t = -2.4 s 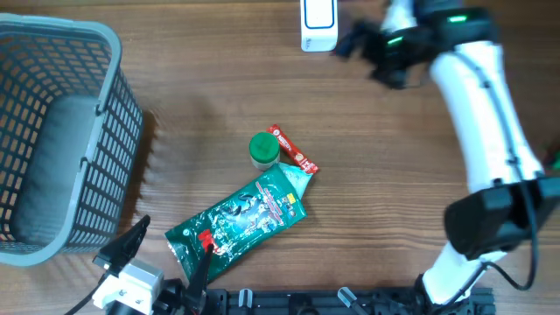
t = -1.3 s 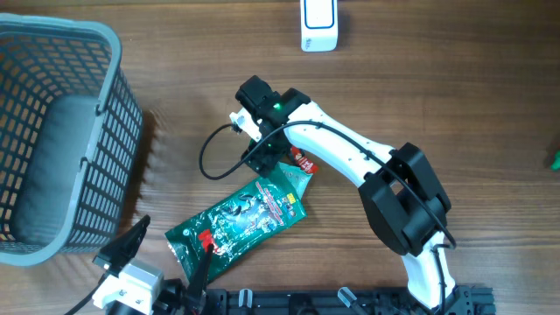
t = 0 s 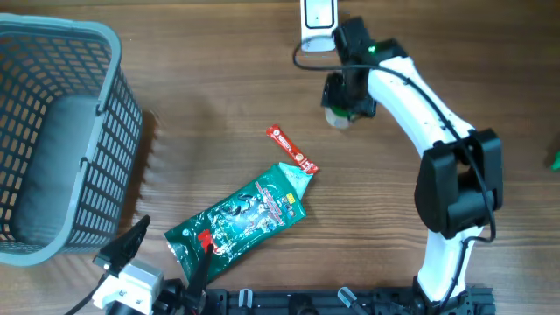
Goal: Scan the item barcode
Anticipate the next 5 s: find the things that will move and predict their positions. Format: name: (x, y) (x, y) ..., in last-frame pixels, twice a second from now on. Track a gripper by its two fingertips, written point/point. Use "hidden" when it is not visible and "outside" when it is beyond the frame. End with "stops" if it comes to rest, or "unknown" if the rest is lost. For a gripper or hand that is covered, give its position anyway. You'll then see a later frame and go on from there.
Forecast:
small jar with green lid: (339, 112) (344, 119) (345, 122) (344, 123) (343, 123) (341, 128) (325, 157) (300, 194) (320, 132) hidden hidden
robot's right gripper: (329, 103)/(356, 109) (331, 95)/(368, 112) (334, 73)/(374, 84) (321, 108)/(357, 112) (328, 126)/(357, 130) (330, 123)/(355, 128) (313, 152)/(340, 158) (279, 204)/(307, 204) (296, 136)/(324, 139) (322, 30)/(350, 40) outside/(336, 5)

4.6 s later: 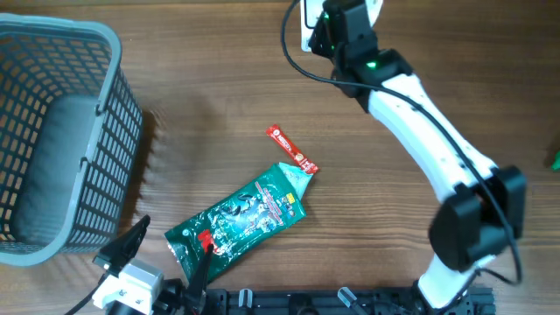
small jar with green lid: hidden hidden hidden (544, 106) (546, 125) (547, 130) (547, 130) hidden (547, 130) stops
robot's right gripper: (321, 20)/(348, 30) outside/(340, 3) (338, 17)/(363, 22) (526, 83)/(545, 105) (544, 114)/outside outside (474, 45)/(506, 76) (426, 93)/(457, 124) (294, 179)/(328, 190) (249, 228)/(278, 241) (237, 215)/(263, 230)

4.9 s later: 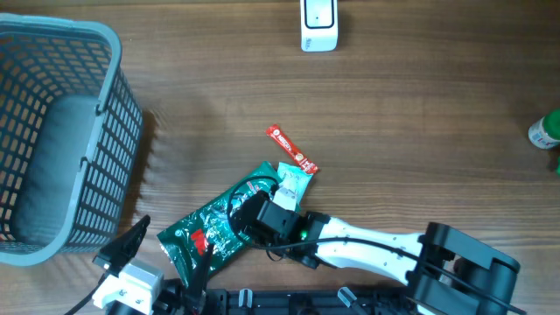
green 3M gloves packet: (226, 223) (229, 217) (268, 207) (301, 207) (279, 212) (276, 218) (275, 195) (278, 188) (271, 187) (288, 170) (304, 153)
robot's right gripper: (234, 218)/(261, 234) (253, 217)/(254, 218) (295, 201)/(296, 201) (329, 213)/(329, 213) (312, 210)/(312, 210) (317, 211)/(317, 212) (310, 184)/(310, 185) (314, 176)/(314, 176) (310, 180)/(310, 181) (321, 170)/(321, 170) (354, 151)/(353, 151)

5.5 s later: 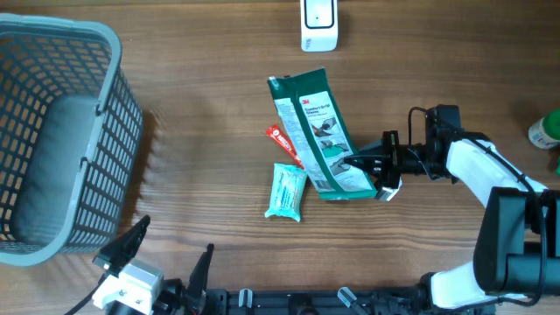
green 3M gloves packet: (320, 136) (320, 136) (313, 154) (304, 141) (291, 94) (288, 59) (293, 51) (380, 52) (490, 69) (524, 81) (519, 86)
robot's left gripper: (152, 216)/(211, 243) (152, 216)/(211, 243) (152, 216)/(211, 243) (152, 216)/(211, 243) (152, 216)/(211, 243) (152, 216)/(211, 243) (152, 216)/(211, 243) (152, 216)/(211, 243) (152, 216)/(211, 244) (166, 237)/(218, 261) (167, 238)/(219, 262)
robot's right gripper: (346, 157)/(346, 158) (346, 157)/(346, 158) (343, 157)/(343, 157) (334, 124)/(334, 125) (314, 82)/(314, 82) (306, 39)/(306, 39) (310, 44)/(310, 44) (394, 37)/(395, 37) (542, 71)/(542, 72) outside outside

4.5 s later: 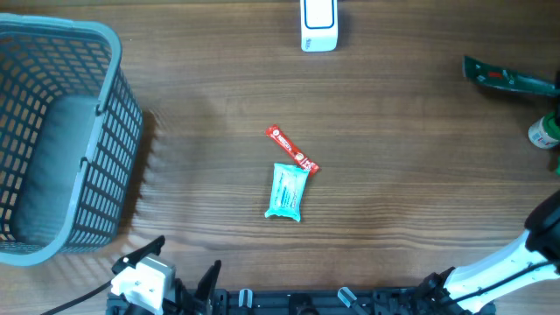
small teal wipes pack: (287, 192) (287, 192) (287, 192) (287, 192) (284, 192) (279, 192) (287, 193) (305, 195) (323, 196) (337, 194) (346, 194)
robot's right gripper: outside outside (340, 107)/(370, 127) (292, 176)/(316, 182) (278, 191)/(297, 202) (282, 202)/(283, 202) (286, 197)/(286, 198) (288, 195)/(289, 196) (332, 186)/(332, 186) (343, 185)/(343, 186) (343, 187)/(343, 188)

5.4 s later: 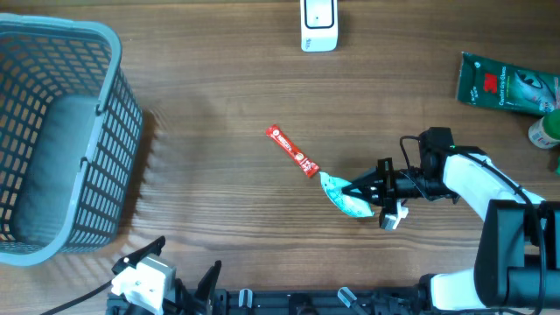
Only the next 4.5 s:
small teal wipes pack: (347, 195) (346, 181) (352, 142) (349, 112) (340, 90) (335, 97) (338, 117) (339, 89) (322, 63) (304, 38)
robot's right gripper: (344, 188)/(344, 189) (344, 178)/(344, 179) (348, 137)/(348, 137) (363, 122)/(363, 122) (358, 90)/(358, 90) (324, 102)/(324, 103) (348, 130)/(348, 131) (342, 92)/(342, 92) (323, 67)/(324, 69) (302, 34)/(303, 35)

